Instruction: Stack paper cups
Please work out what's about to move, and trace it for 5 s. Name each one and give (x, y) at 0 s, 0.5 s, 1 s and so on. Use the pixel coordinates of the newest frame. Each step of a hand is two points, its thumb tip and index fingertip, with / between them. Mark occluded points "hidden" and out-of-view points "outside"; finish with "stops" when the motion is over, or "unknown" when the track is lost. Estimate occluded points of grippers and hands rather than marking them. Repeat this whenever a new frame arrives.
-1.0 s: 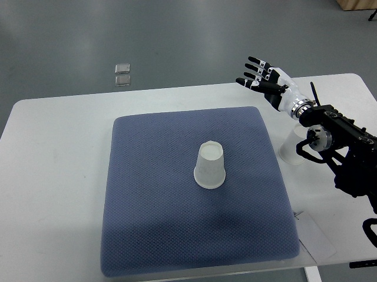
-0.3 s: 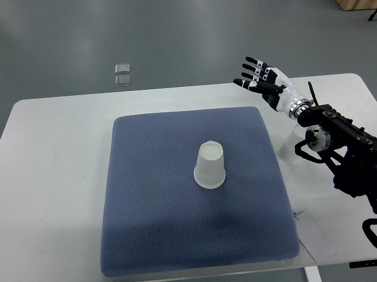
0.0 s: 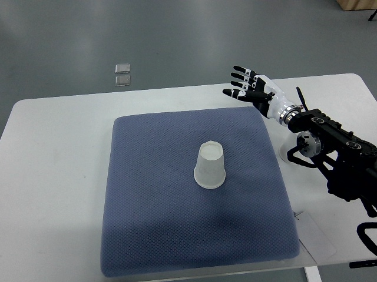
white paper cup: (296, 145) (296, 145) (296, 145) (296, 145) (296, 145) (296, 145) (296, 145) (295, 145) (288, 122) (259, 93) (228, 106)
five-fingered robot hand: (223, 92)/(234, 68) (220, 90)/(231, 66) (221, 93)/(231, 67) (257, 116)/(243, 78) (291, 139)/(263, 109) (305, 146)/(276, 118) (309, 147)/(282, 119) (307, 147)/(286, 127) (297, 124)/(281, 109) (271, 95)/(250, 80) (242, 106)/(216, 94)

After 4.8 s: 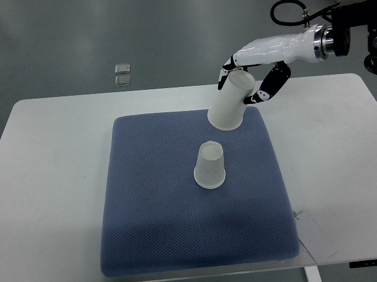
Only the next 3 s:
white paper cup: (231, 101) (223, 114) (216, 126) (213, 139) (214, 151) (211, 160) (210, 163)
five-fingered robot hand: (245, 102)/(219, 88) (237, 114)/(211, 102) (229, 126)/(203, 115) (226, 138)/(199, 129) (230, 140)/(200, 126) (236, 126)/(195, 97) (242, 83)/(236, 44)

